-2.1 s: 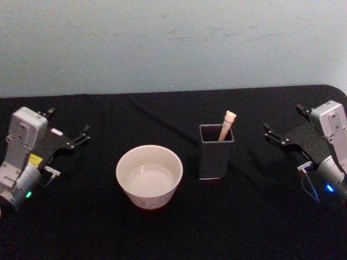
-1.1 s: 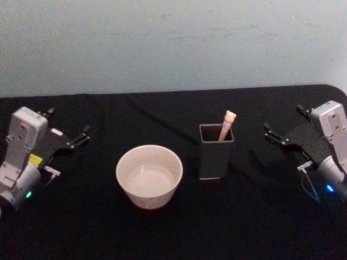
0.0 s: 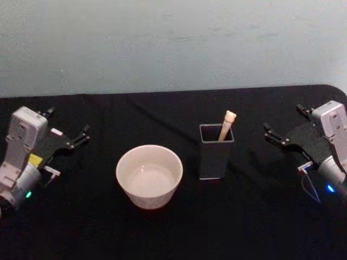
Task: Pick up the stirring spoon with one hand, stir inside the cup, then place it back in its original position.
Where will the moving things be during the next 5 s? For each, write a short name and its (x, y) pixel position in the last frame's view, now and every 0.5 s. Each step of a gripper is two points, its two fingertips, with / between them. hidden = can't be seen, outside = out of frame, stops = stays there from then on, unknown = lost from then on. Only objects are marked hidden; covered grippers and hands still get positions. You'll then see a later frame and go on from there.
metal spoon with beige handle: (221, 141) (221, 141) (221, 141) (221, 141) (221, 141) (221, 141) (220, 141) (220, 141) (219, 133) (221, 109) (201, 102)
robot's right gripper: (268, 126)/(299, 108) (257, 127)/(286, 111) (236, 131)/(259, 114) (218, 126)/(240, 110) (212, 127)/(233, 111) (213, 127)/(233, 111) (217, 123)/(228, 114) (221, 120)/(226, 117) (220, 111)/(225, 107) (226, 84)/(231, 78) (208, 75)/(212, 68)

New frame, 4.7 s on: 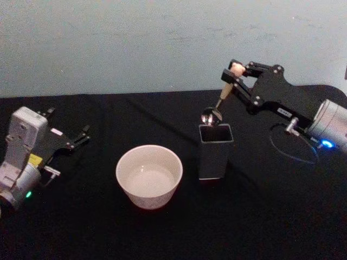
metal spoon with beige handle: (222, 97) (187, 106) (164, 132) (150, 149) (147, 153) (146, 160) (146, 168) (146, 176) (148, 162) (154, 152) (169, 158)
robot's right gripper: (227, 72)/(232, 65) (190, 84)/(194, 76) (159, 116)/(163, 108) (146, 132)/(149, 125) (141, 138)/(144, 131) (151, 134)/(154, 127) (159, 149)/(162, 141) (143, 165)/(145, 157) (139, 143)/(143, 135) (149, 135)/(152, 127) (165, 141)/(168, 133)

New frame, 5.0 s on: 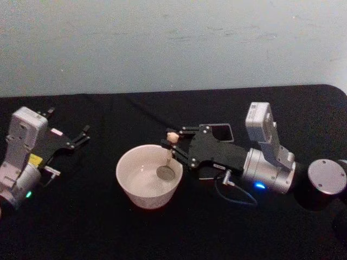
metal spoon with beige handle: (169, 158) (157, 178) (152, 166) (150, 154) (157, 151) (153, 154) (149, 157) (148, 159) (155, 156) (166, 153) (167, 171)
robot's right gripper: (165, 141)/(168, 133) (153, 162)/(156, 153) (138, 148)/(141, 141) (145, 136)/(149, 129) (156, 133)/(160, 126) (159, 149)/(163, 142) (140, 157)/(144, 149) (144, 139)/(148, 132) (149, 135)/(154, 128) (162, 135)/(166, 128) (163, 155)/(167, 147)

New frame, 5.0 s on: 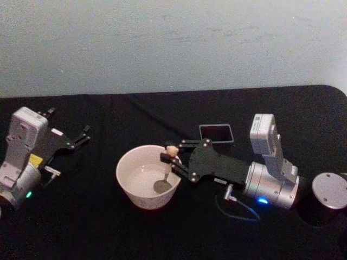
metal spoon with beige handle: (167, 171) (149, 169) (146, 157) (151, 155) (158, 139) (164, 123) (176, 103) (212, 93) (224, 102) (222, 112) (220, 124)
robot's right gripper: (163, 155)/(167, 147) (140, 162)/(143, 154) (141, 140)/(145, 133) (146, 138)/(150, 131) (146, 138)/(150, 131) (152, 117)/(157, 110) (176, 79)/(182, 72) (216, 66)/(222, 60) (228, 80)/(234, 74) (222, 88)/(228, 83) (221, 102)/(227, 98)

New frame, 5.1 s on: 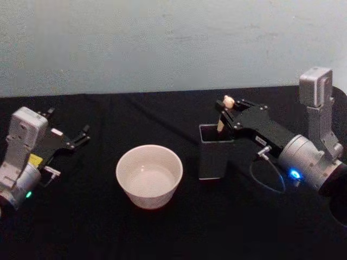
metal spoon with beige handle: (220, 127) (219, 133) (219, 136) (219, 138) (219, 141) stops
robot's right gripper: (220, 104)/(227, 101) (219, 112)/(225, 109) (216, 120)/(222, 117) (215, 122)/(221, 119) (210, 123)/(225, 115) (204, 127)/(231, 112) (229, 83)/(261, 70) (249, 106)/(281, 94) (242, 132)/(272, 119) stops

